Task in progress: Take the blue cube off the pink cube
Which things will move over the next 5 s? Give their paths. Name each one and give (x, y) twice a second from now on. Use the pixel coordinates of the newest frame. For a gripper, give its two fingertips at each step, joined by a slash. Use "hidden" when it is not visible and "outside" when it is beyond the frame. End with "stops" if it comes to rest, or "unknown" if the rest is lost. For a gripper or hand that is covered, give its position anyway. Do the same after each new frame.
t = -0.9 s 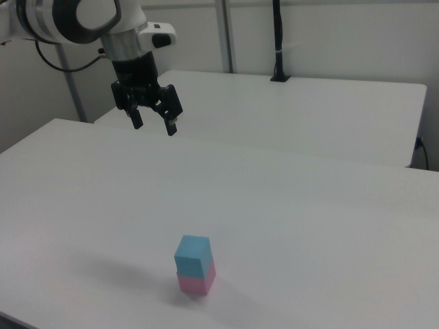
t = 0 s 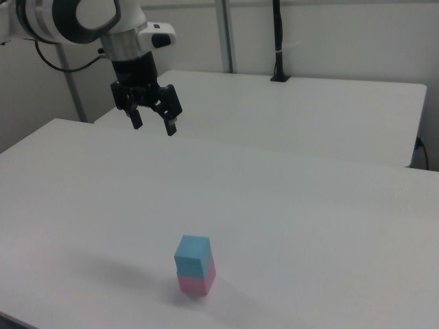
blue cube: (193, 256) (193, 256) (193, 256) (193, 256) (193, 256) (186, 247) (179, 243) (172, 240) (165, 237) stops
gripper: (171, 134)/(140, 128) (182, 150)/(144, 151) (204, 213)/(162, 210) (210, 247)/(171, 242) (207, 256)/(176, 251) (198, 248)/(175, 244) (171, 229)/(151, 226) (172, 236)/(153, 233) (174, 224)/(145, 219) (160, 159)/(129, 154) (161, 139)/(130, 135)

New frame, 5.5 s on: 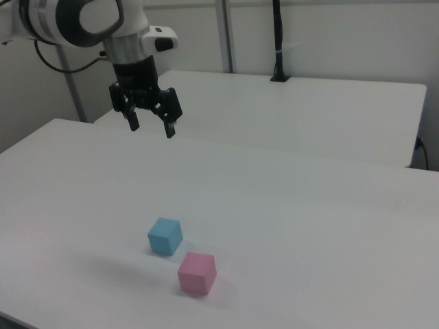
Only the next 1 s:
gripper: (170, 136)/(137, 130) (175, 135)/(145, 126) (177, 134)/(146, 125)

